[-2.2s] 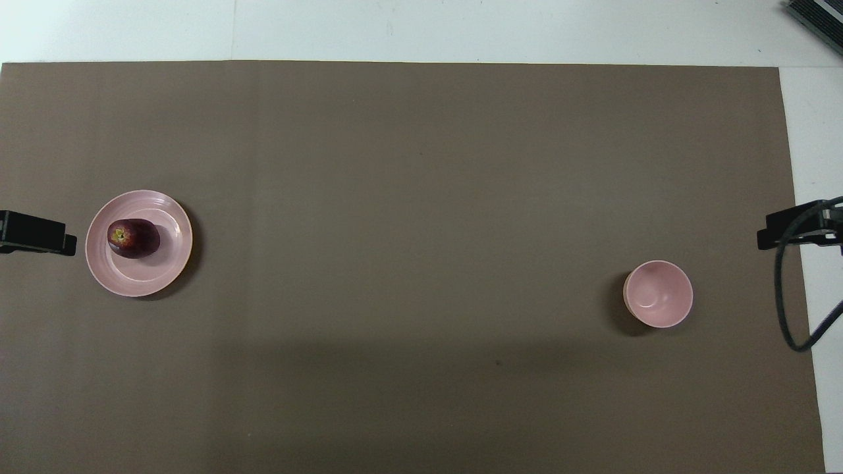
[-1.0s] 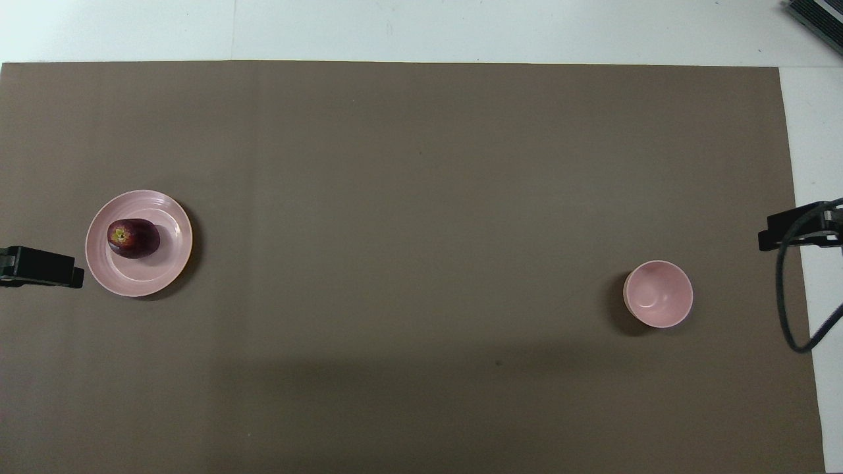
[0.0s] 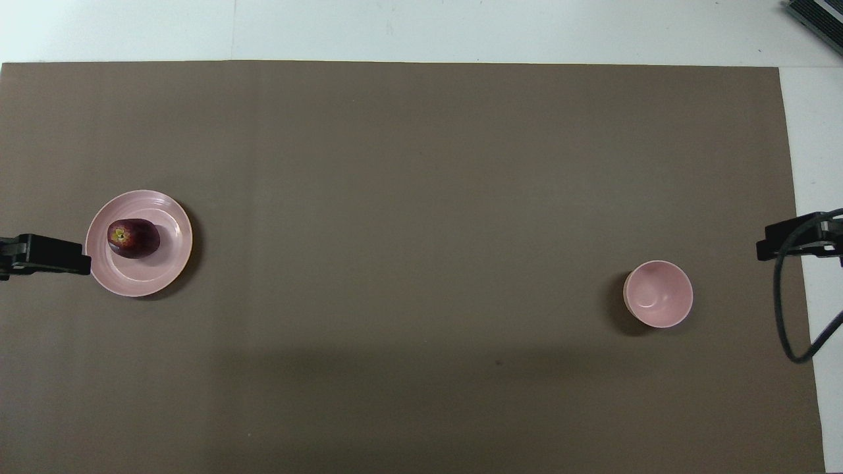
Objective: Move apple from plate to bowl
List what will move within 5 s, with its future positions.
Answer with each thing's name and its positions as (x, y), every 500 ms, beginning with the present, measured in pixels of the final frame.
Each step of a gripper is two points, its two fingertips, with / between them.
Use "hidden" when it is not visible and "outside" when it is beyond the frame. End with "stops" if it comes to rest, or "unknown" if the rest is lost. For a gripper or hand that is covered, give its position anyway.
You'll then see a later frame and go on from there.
dark red apple: (133, 238) (133, 238) (133, 238) (133, 238) (133, 238) (131, 235) (117, 217) (115, 199) (158, 180) (188, 179) (276, 191)
robot's left gripper: (80, 265)/(2, 271) (91, 198)/(28, 213) (119, 210)/(69, 227) (139, 225)/(92, 241) (150, 229)/(105, 245) (145, 231)/(111, 243) (123, 209)/(91, 225) (132, 179)/(110, 203) (166, 166)/(150, 193) (221, 161)/(212, 191) (310, 181)/(298, 209)
robot's right gripper: (842, 258)/(764, 252) (842, 257)/(764, 251) outside/(766, 251) (830, 270)/(754, 263) (823, 269)/(748, 262) (816, 272)/(741, 266) (781, 281)/(710, 277) (678, 307)/(619, 291) (581, 316)/(534, 273) (502, 288)/(477, 228) (446, 271)/(432, 206)

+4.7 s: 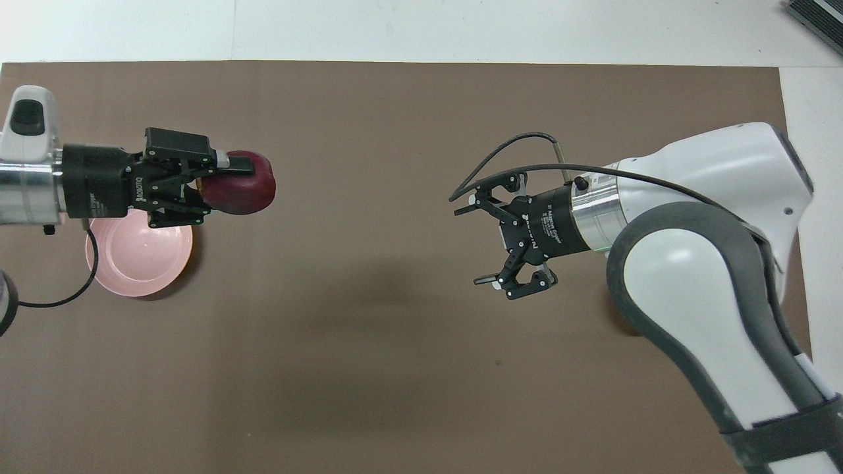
dark red apple: (238, 183) (310, 199) (343, 215) (363, 226) (381, 236) (382, 235) (404, 234) (484, 240) (609, 257) (671, 295) (661, 292)
robot's left gripper: (252, 168)/(244, 199) (345, 196)/(329, 222) (382, 217)/(362, 240) (387, 220)/(367, 242) (392, 223)/(371, 244) (391, 220)/(365, 246) (339, 228)/(298, 250) (276, 242)/(221, 254) (193, 235)/(125, 241) (64, 232)/outside (34, 221)/outside
robot's right gripper: (473, 276)/(456, 214) (430, 259)/(416, 191) (409, 243)/(401, 173) (392, 260)/(381, 191) (379, 263)/(370, 208) (383, 261)/(374, 208) (444, 257)/(431, 211) (558, 268)/(530, 230) (682, 276)/(644, 253) (684, 301)/(650, 285) (679, 300)/(644, 285)

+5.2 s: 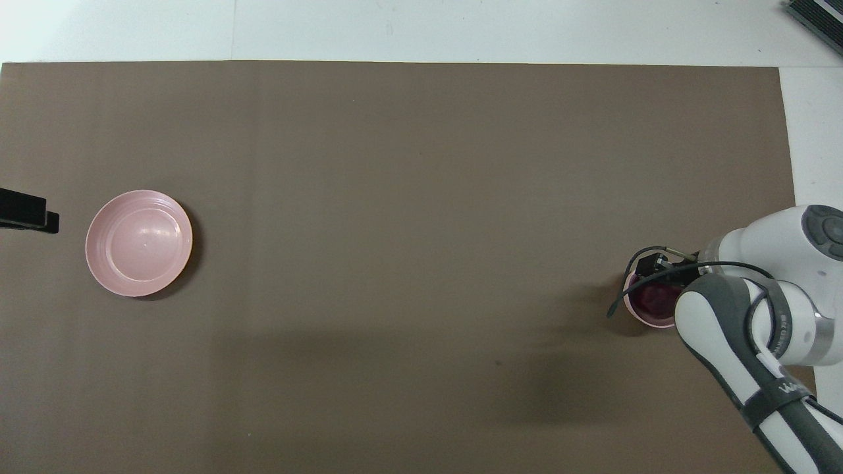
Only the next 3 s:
robot's left gripper: (48, 223)/outside (66, 230)/outside (55, 229)/outside (56, 228)/outside (62, 228)/outside (80, 230)/outside (81, 231)/(1, 233)
robot's right gripper: (683, 298)/(640, 279) (704, 257)/(652, 243) (765, 220)/(702, 211) (829, 236)/(755, 224) (827, 217)/(753, 207) stops

